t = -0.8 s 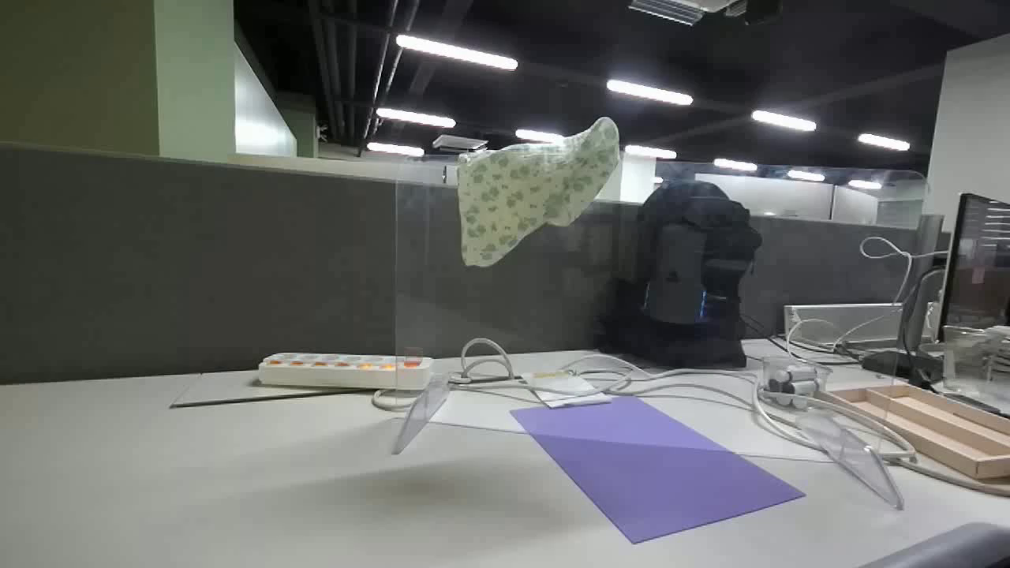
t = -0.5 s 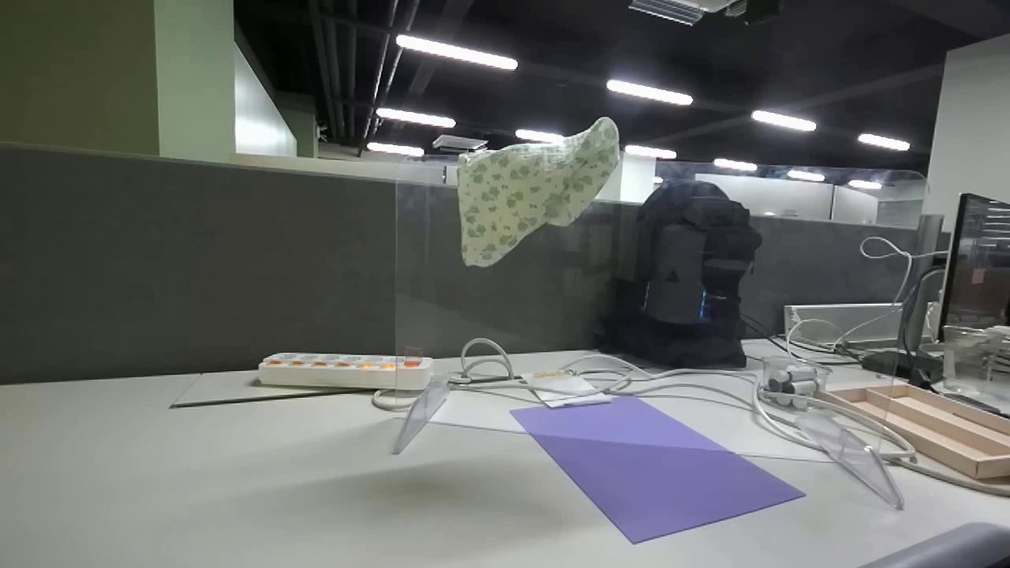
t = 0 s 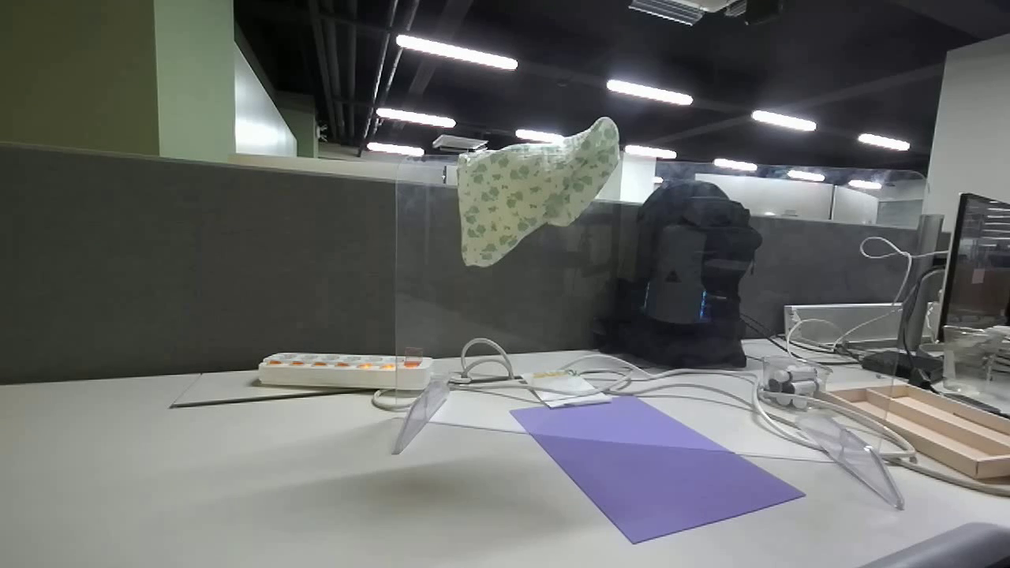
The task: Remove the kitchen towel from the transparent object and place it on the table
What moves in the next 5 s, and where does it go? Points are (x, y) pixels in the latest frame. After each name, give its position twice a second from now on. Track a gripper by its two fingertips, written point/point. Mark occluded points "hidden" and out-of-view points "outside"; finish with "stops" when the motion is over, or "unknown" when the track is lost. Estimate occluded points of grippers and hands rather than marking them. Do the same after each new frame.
green patterned kitchen towel: (529, 186) (529, 186) (529, 186) (529, 186) (529, 186) (529, 186) (529, 186) (524, 188) (523, 200) (541, 255) (574, 405)
robot gripper: outside outside (658, 46)/(742, 55) (633, 70)/(709, 81) (590, 110)/(655, 123) (597, 129)/(641, 136) (607, 139)/(626, 143) (603, 141)/(613, 144) (589, 149)/(601, 153) (577, 172)/(593, 175) (576, 197)/(607, 199)

